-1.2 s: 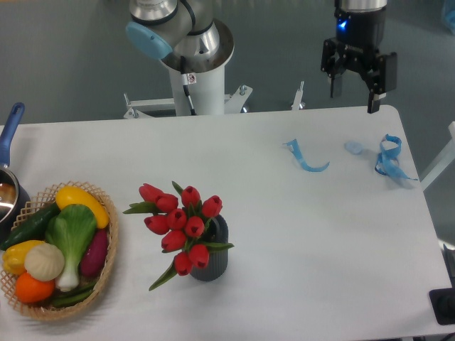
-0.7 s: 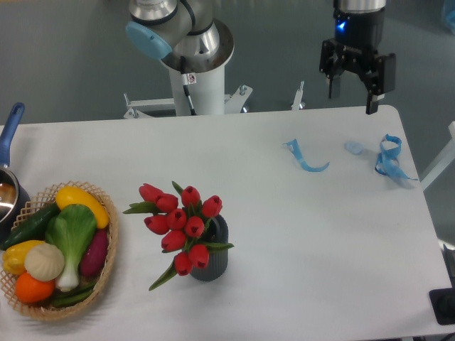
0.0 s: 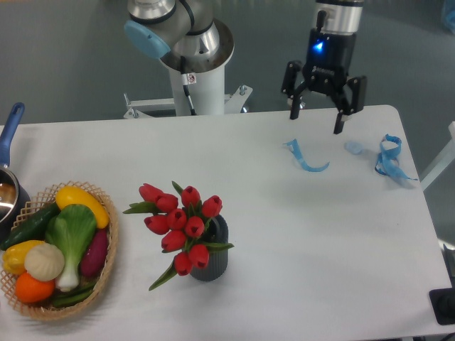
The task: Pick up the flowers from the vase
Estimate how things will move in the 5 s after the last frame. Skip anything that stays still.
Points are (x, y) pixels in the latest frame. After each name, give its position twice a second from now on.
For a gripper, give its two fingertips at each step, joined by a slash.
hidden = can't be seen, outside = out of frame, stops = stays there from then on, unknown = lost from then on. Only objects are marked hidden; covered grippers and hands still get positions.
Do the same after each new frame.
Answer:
red tulip bouquet: (182, 227) (182, 227) (182, 227) (182, 227) (182, 227) (184, 227) (189, 228) (193, 219) (198, 200) (250, 182) (291, 168)
gripper: (334, 132)/(293, 119) (297, 162)/(256, 144) (266, 194)/(227, 171) (236, 223)/(202, 195) (216, 240)/(185, 209) (202, 238)/(188, 224) (200, 235)/(192, 228) (196, 226)/(187, 218) (199, 212)/(188, 204) (215, 180)/(202, 173) (297, 187)/(283, 182)

